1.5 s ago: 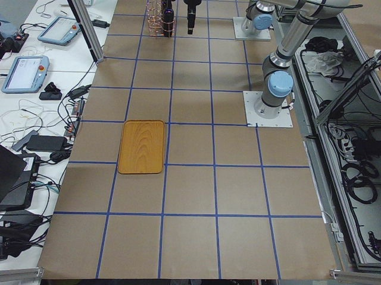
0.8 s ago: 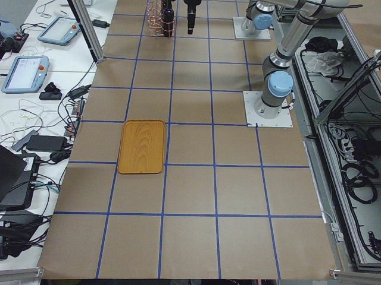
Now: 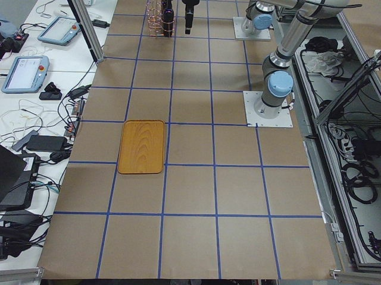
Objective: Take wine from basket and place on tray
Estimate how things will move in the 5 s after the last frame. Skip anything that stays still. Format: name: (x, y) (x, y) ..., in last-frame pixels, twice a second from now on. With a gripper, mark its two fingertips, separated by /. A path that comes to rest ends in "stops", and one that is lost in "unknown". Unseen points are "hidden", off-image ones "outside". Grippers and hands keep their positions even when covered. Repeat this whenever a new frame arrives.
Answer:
dark wine bottle: (166, 12) (166, 12) (166, 12) (166, 12) (166, 12) (166, 12) (166, 12) (166, 12) (167, 10) (168, 6) (169, 2)

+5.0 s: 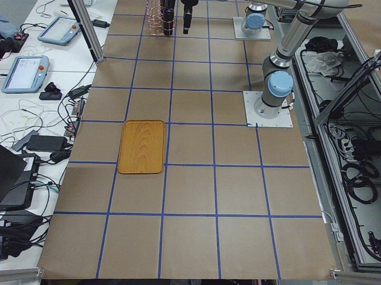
dark wine bottle: (169, 2) (175, 1) (179, 4) (179, 16) (178, 28) (182, 42) (186, 56) (186, 58) stops
robot's right gripper: outside outside outside outside (182, 10)/(181, 7) (188, 31)/(187, 28) (191, 42)/(191, 39) (192, 45)/(192, 42) (189, 41)/(189, 35) (178, 17)/(178, 10) outside

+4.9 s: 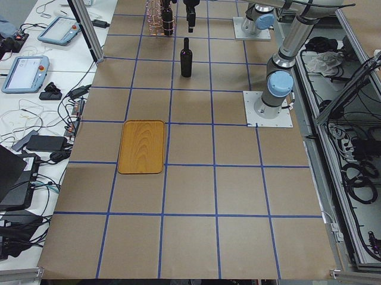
dark wine bottle: (186, 60) (186, 60) (186, 60) (186, 60) (186, 60) (186, 60) (183, 59) (180, 58) (177, 57) (170, 69) (165, 88)
robot's left gripper: (191, 32)/(189, 21) (189, 38)/(188, 28) (184, 44)/(184, 34) (187, 48)/(186, 37) (187, 48)/(186, 37) (188, 47)/(186, 39) (188, 47)/(187, 41) (187, 46)/(187, 43) (179, 43)/(179, 39) (167, 49)/(167, 44) (163, 73)/(164, 68)

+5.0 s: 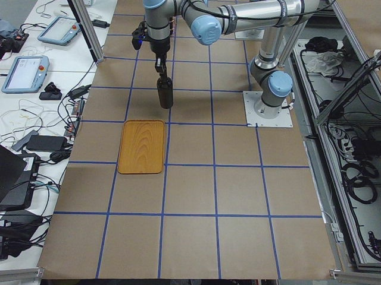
dark wine bottle: (164, 90) (158, 100) (151, 110) (148, 118) (148, 122) stops
robot's left gripper: (163, 75)/(164, 70) (150, 89)/(151, 84) (145, 98)/(146, 93) (146, 105)/(147, 100) (145, 111)/(147, 106) (146, 113)/(149, 102) (155, 96)/(158, 84) (170, 51)/(169, 40) (183, 40)/(181, 29) (182, 41)/(181, 30) (178, 42)/(177, 30)

